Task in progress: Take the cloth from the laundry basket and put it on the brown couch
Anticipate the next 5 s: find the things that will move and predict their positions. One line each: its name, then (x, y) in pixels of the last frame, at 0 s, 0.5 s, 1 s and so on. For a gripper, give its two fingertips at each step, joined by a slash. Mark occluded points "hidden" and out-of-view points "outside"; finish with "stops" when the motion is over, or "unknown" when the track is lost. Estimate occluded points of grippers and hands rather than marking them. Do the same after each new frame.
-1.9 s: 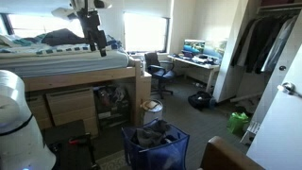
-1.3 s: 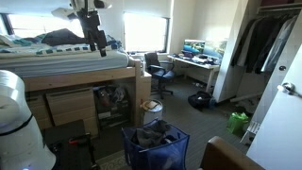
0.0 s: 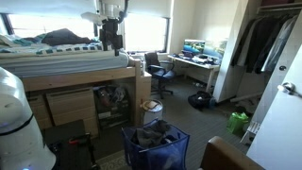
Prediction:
gripper: (117, 55)/(107, 51) (133, 50)/(121, 46) (138, 49)/(125, 44) (137, 62)/(126, 56) (141, 81)/(130, 76) (144, 92)/(133, 87) (144, 95)/(134, 89) (142, 115)/(134, 108) (138, 127)/(133, 120) (139, 125)/(133, 118) (141, 131)/(136, 123)

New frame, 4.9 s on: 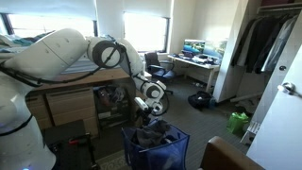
dark gray cloth: (151, 135) (151, 135) (151, 135) (151, 135) (151, 136) (151, 137) (151, 137) (151, 134) (150, 129) (147, 125) (145, 120)
gripper: (141, 129)/(136, 121) (141, 137)/(136, 130) (141, 139)/(137, 132) (145, 140)/(141, 135) (145, 141)/(142, 136) (144, 144)/(142, 141) (145, 145)/(144, 143) (144, 129)/(143, 129) (140, 117)/(139, 116) (135, 107)/(135, 106) (133, 100)/(132, 99)

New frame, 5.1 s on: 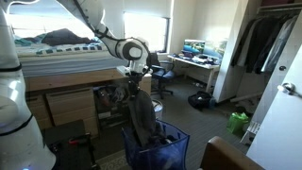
dark gray cloth: (144, 120) (143, 117) (143, 113) (146, 107) (150, 116) (150, 130) (145, 133) (151, 131) (181, 139) (203, 144) hidden
gripper: (132, 100)/(131, 99) (131, 101)/(130, 100) (136, 90)/(135, 90) (140, 77)/(139, 76) (144, 81)/(144, 80) (145, 90)/(146, 88) (143, 92)/(144, 90) (148, 89)/(150, 86) (172, 73)/(175, 70) (211, 111)/(215, 107) outside

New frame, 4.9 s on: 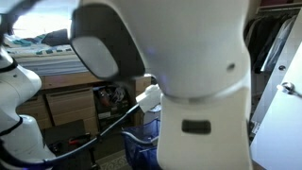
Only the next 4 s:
gripper: (222, 168)/(227, 165) outside outside outside (195, 165)/(217, 145) (170, 118)/(184, 101) (149, 101)/(160, 87) (131, 95)/(140, 82) (128, 96)/(136, 83)

